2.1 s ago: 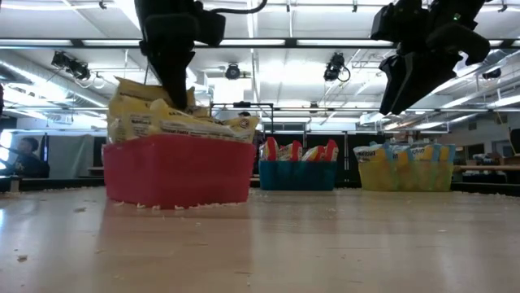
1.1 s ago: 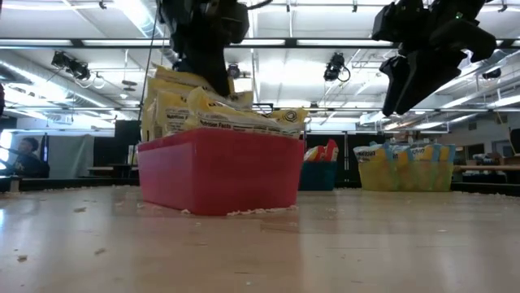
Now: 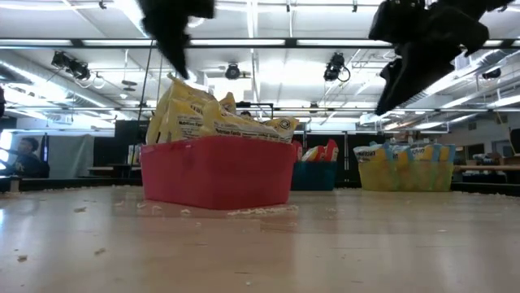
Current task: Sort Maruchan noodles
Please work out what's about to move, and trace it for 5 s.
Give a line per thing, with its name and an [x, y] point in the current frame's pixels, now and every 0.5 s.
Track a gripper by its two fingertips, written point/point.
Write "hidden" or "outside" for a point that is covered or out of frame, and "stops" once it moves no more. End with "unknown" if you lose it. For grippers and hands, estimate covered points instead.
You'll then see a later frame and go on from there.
pink plastic bin of yellow noodle packets: [218, 173] [218, 173] [205, 173] [193, 173] [215, 173] [206, 173] [207, 172] [206, 172] [202, 172] [193, 172] [193, 172]
robot's left gripper: [188, 80]/[188, 76] [155, 143]/[151, 144] [157, 141]/[148, 139] [133, 126]/[123, 127] [173, 140]/[164, 142] [165, 127]/[156, 128] [192, 153]/[183, 155] [161, 116]/[154, 116] [167, 148]/[162, 150] [144, 115]/[140, 116] [53, 91]/[27, 72]
robot's right gripper: [389, 110]/[380, 115] [356, 126]/[349, 132] [273, 153]/[285, 159] [279, 162]/[286, 162] [275, 159]/[279, 157] [308, 184]/[306, 175] [283, 172]/[281, 163] [293, 173]/[290, 164] [275, 166]/[273, 159] [264, 151]/[264, 146] [262, 144]/[258, 148]

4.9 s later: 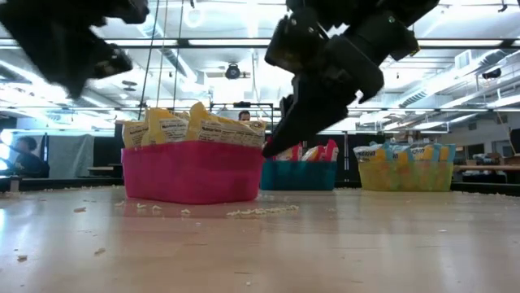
pink plastic bin of yellow noodle packets: [193, 172] [193, 172] [183, 172] [171, 172] [159, 172] [148, 173] [140, 173] [145, 173] [146, 173] [142, 173] [132, 173]
robot's left gripper: [82, 100]/[64, 90] [53, 129]/[27, 111] [158, 123]/[152, 117] [211, 166]/[213, 165] [210, 153]/[218, 155] [173, 186]/[179, 191] [132, 172]/[140, 176] [123, 167]/[131, 171] [175, 162]/[182, 161] [177, 164]/[185, 164] [185, 148]/[193, 148]
robot's right gripper: [271, 153]/[266, 156] [264, 184]/[260, 185] [235, 142]/[243, 137] [264, 110]/[270, 109] [270, 117]/[275, 118] [285, 132]/[288, 131] [287, 134]/[289, 133] [294, 138]/[294, 138] [308, 138]/[307, 139] [300, 135]/[301, 136] [289, 129]/[289, 129]

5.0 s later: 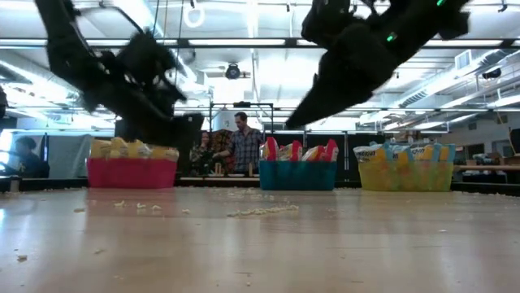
robot's left gripper: [185, 148]/[193, 148] [213, 89]/[214, 89] [186, 64]/[186, 64] [153, 79]/[153, 79] [134, 69]/[134, 69] [135, 64]/[135, 64] [135, 65]/[135, 64] [131, 70]/[130, 69] [115, 53]/[114, 52] stops
robot's right gripper: [289, 129]/[289, 129] [322, 73]/[322, 74] [368, 65]/[368, 65] [410, 62]/[409, 63] [407, 72]/[407, 72] [407, 77]/[405, 78] stops

